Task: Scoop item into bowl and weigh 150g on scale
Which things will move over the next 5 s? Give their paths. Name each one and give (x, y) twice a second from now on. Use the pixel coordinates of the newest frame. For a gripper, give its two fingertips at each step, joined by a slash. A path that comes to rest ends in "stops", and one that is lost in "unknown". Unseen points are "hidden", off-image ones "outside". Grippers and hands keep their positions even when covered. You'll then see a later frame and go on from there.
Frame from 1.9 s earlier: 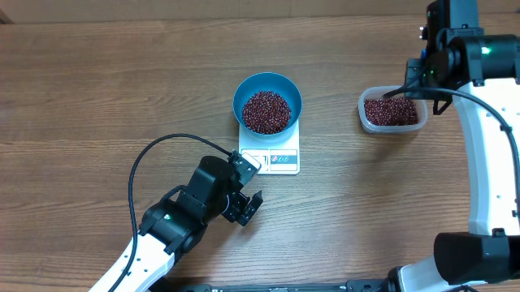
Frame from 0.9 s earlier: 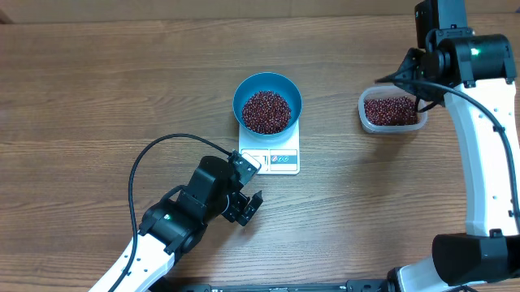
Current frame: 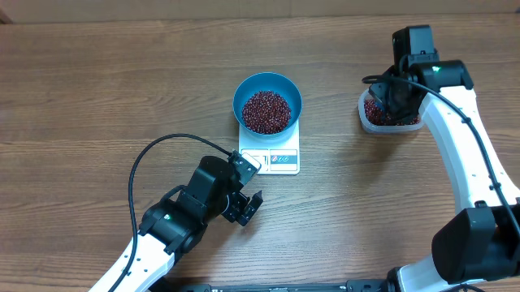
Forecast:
robot's right gripper: (386, 101)/(386, 101) (383, 97)/(388, 103) (380, 93)/(391, 105) (375, 91)/(397, 111) (364, 118)/(402, 139) (378, 109)/(422, 129) stops

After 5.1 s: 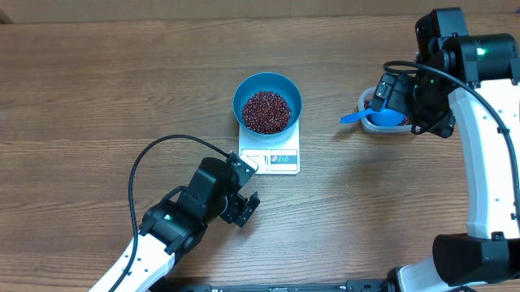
robot's left gripper: (222, 171)/(254, 196) (217, 170)/(249, 193) (226, 162)/(257, 184) (230, 164)/(260, 188) (224, 146)/(256, 168) (203, 128)/(239, 148) (209, 108)/(246, 130) (198, 90)/(241, 117) (134, 78)/(194, 103) (111, 107)/(179, 128) (109, 146)/(170, 155)

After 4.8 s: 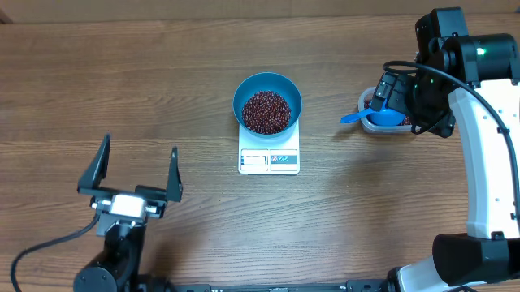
robot's left gripper: (113, 135)/(174, 147) (112, 155)/(168, 160) (123, 159)/(173, 162) (135, 169)/(179, 171) stops
robot's right gripper: (377, 108)/(423, 126) (377, 108)/(423, 126) (377, 108)/(423, 126) (377, 108)/(423, 126) (377, 108)/(423, 126) (377, 108)/(423, 126) (377, 108)/(423, 126) (377, 104)/(422, 122) (364, 82)/(404, 98) (370, 107)/(406, 108) (367, 154)/(404, 153)

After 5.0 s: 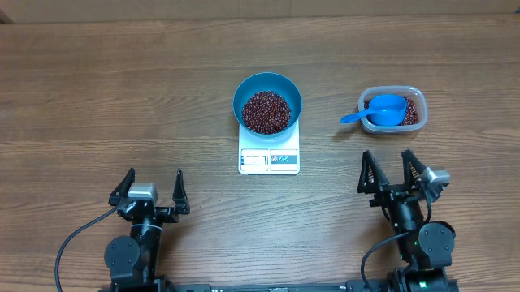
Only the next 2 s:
robot's right gripper: (367, 154)/(404, 153) (374, 162)/(414, 162) (365, 166)/(409, 159) stops

